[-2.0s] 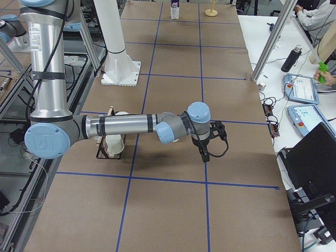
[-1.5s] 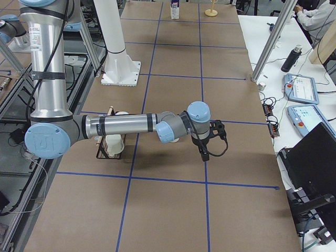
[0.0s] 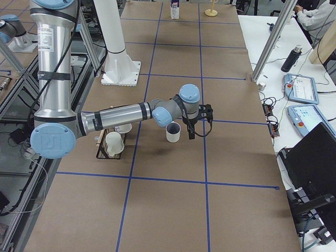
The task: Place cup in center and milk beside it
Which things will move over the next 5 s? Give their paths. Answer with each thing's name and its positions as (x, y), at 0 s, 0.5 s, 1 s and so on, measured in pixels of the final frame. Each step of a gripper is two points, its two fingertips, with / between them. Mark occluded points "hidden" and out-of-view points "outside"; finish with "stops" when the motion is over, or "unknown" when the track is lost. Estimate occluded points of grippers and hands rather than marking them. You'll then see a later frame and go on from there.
white cup: (173, 132) (173, 132) (173, 132) (176, 124) (180, 114) (182, 108) (183, 105) (184, 99) (186, 92) (187, 89) (187, 87)
robot's left gripper: outside/(187, 0) outside/(187, 0) outside/(187, 0) outside outside outside outside outside outside outside outside
robot's right gripper: (190, 123)/(191, 137) (174, 126)/(176, 139) (170, 130)/(172, 141) (171, 133)/(171, 137) (178, 119)/(178, 120) (184, 109)/(184, 109) (184, 109)/(184, 109) (185, 99)/(185, 99) (186, 93)/(186, 94) (186, 92)/(186, 92) (187, 89)/(187, 90)

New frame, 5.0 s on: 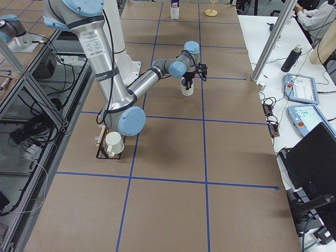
white cup: (187, 87) (193, 83) (198, 78) (203, 74) (204, 72) (205, 72) (205, 72) (205, 72) hidden hidden hidden
blue and white milk carton: (175, 8) (175, 8) (175, 8) (175, 8) (175, 8) (175, 8) (186, 8) (197, 9) (203, 23) (201, 41) (193, 53)
robot's left gripper: outside outside outside outside/(176, 0) outside/(176, 0) outside/(176, 0) outside outside (206, 15)/(206, 17) (204, 31)/(204, 35) (196, 43)/(196, 47)
robot's right gripper: (187, 89)/(187, 89) (195, 81)/(195, 81) (200, 77)/(200, 77) (203, 76)/(203, 76) (204, 73)/(204, 73) (203, 71)/(203, 74) (206, 64)/(206, 74) (206, 73)/(206, 84) (202, 89)/(202, 101) (199, 99)/(200, 111) (199, 101)/(200, 113)

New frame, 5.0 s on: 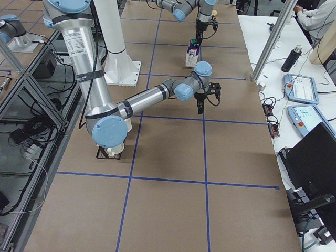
robot's left gripper: (195, 44)/(196, 47) (194, 46)/(195, 51) (195, 41)/(196, 48) (197, 20)/(198, 25) (196, 2)/(194, 8) stops
robot's right gripper: (199, 101)/(200, 113) (199, 102)/(200, 114) (199, 102)/(200, 114) (201, 106)/(202, 118) (201, 118)/(202, 133) (193, 125)/(195, 141) (193, 126)/(196, 141) (194, 127)/(196, 143) (194, 127)/(196, 142) stops

